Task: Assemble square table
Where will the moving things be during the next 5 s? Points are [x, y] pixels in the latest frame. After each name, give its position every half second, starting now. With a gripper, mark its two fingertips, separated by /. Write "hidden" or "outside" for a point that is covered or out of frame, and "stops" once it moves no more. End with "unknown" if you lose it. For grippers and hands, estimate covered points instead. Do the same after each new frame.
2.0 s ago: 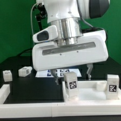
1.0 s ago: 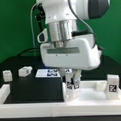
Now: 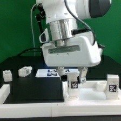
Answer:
gripper: [65, 81]/[81, 82] [66, 84]/[89, 82] [68, 84]/[83, 83] [70, 85]/[78, 86] [75, 85]/[76, 88] [70, 84]/[85, 87] [64, 85]/[86, 85] [66, 83]/[83, 82] [69, 83]/[78, 84] [71, 83]/[73, 86] [70, 82]/[76, 86]

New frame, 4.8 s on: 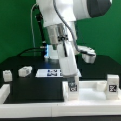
gripper: [71, 83]/[72, 86] [67, 82]/[82, 86] [61, 85]/[84, 85] [67, 85]/[78, 85] [67, 85]/[73, 86] [68, 84]/[67, 87] [69, 82]/[75, 87] [65, 84]/[83, 86] [64, 86]/[82, 86] [68, 85]/[77, 86] [70, 85]/[72, 87]

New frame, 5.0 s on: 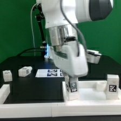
gripper: [70, 85]/[72, 87] [74, 85]/[72, 88] [72, 83]/[83, 87] [66, 86]/[87, 86] [68, 86]/[83, 86] [70, 85]/[77, 87] [75, 84]/[74, 88] [75, 84]/[74, 89] [82, 72]/[80, 80] [89, 65]/[88, 71] [90, 65]/[90, 72]

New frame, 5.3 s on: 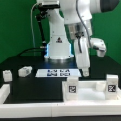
white tagged table leg: [73, 89] [73, 89] [73, 89] [73, 89] [73, 89] [73, 89] [73, 89] [72, 88] [78, 86] [83, 84] [89, 79]
white tagged table leg: [112, 88] [112, 88] [112, 88] [112, 88] [112, 88] [112, 88] [109, 86] [105, 83] [99, 79] [92, 75] [80, 71]
white square tabletop: [91, 95] [91, 95] [91, 95] [91, 95] [91, 95] [91, 95] [87, 93] [81, 91] [76, 90] [70, 89] [71, 87]
gripper: [86, 68]/[86, 75] [84, 78]/[84, 84] [85, 83]/[85, 88] [84, 83]/[86, 88] [79, 85]/[83, 89] [80, 87]/[81, 87] [80, 87]/[81, 87] [68, 84]/[69, 84] [57, 85]/[58, 86] [47, 87]/[48, 87] [46, 89]/[48, 89]

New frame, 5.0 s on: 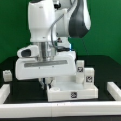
white tagged table leg: [89, 79] [86, 75] [95, 73] [94, 73] [94, 74] [94, 74] [97, 74] [100, 75] stops
white tagged table leg: [80, 71] [69, 69] [66, 69] [65, 71] [64, 72] [64, 73] [66, 74] [69, 76] stops
white square tabletop: [71, 87] [65, 86] [73, 87] [76, 87] [80, 88] [83, 89] [87, 91] [90, 93] stops
gripper: [46, 89]/[48, 89] [46, 90]/[48, 89] [66, 93]/[67, 92] [72, 94]/[72, 94] [87, 96]/[87, 96] [92, 97]/[92, 96] [99, 100]/[99, 99] [97, 101]/[96, 97] [98, 101]/[94, 92] [97, 101]/[93, 92] [81, 70]/[80, 65]

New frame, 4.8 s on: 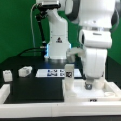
gripper: [87, 84]/[85, 77] [78, 69]/[81, 65] [58, 61]/[70, 57] [42, 53]/[60, 52] [29, 56]/[49, 55] [21, 60]/[37, 60] [22, 62]/[37, 62] [20, 63]/[34, 63] [16, 66]/[29, 66] [16, 67]/[29, 68] [17, 70]/[29, 71]

